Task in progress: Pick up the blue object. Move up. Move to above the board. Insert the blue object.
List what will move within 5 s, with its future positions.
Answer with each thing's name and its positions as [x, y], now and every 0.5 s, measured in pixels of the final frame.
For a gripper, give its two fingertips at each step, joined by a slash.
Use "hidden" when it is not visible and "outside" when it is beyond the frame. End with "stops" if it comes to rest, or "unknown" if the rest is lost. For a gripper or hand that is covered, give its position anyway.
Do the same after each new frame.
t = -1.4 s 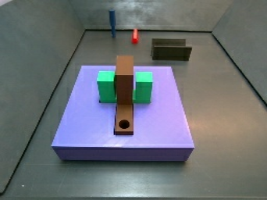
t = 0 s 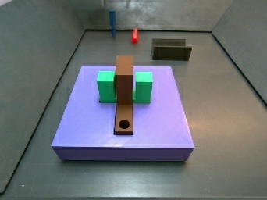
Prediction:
blue peg: [113, 23] [113, 23] [113, 23] [112, 23] [110, 22] [109, 22] [108, 21] [107, 11] hidden hidden hidden
gripper: [127, 7]/[104, 5] [121, 10]/[100, 9] [121, 14]/[99, 12] [120, 19]/[99, 16] [114, 19]/[105, 18] [114, 17]/[105, 16] [113, 17]/[103, 16] [112, 8]/[103, 7] outside outside outside

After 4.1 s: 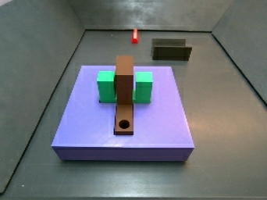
blue peg: hidden hidden hidden hidden hidden [120, 4] [121, 19] [122, 46] [123, 74] [123, 94] [123, 100]
gripper: outside outside outside outside outside outside outside [139, 42]/[107, 43] [137, 79]/[109, 79] [134, 90]/[108, 90] [134, 95]/[109, 95]

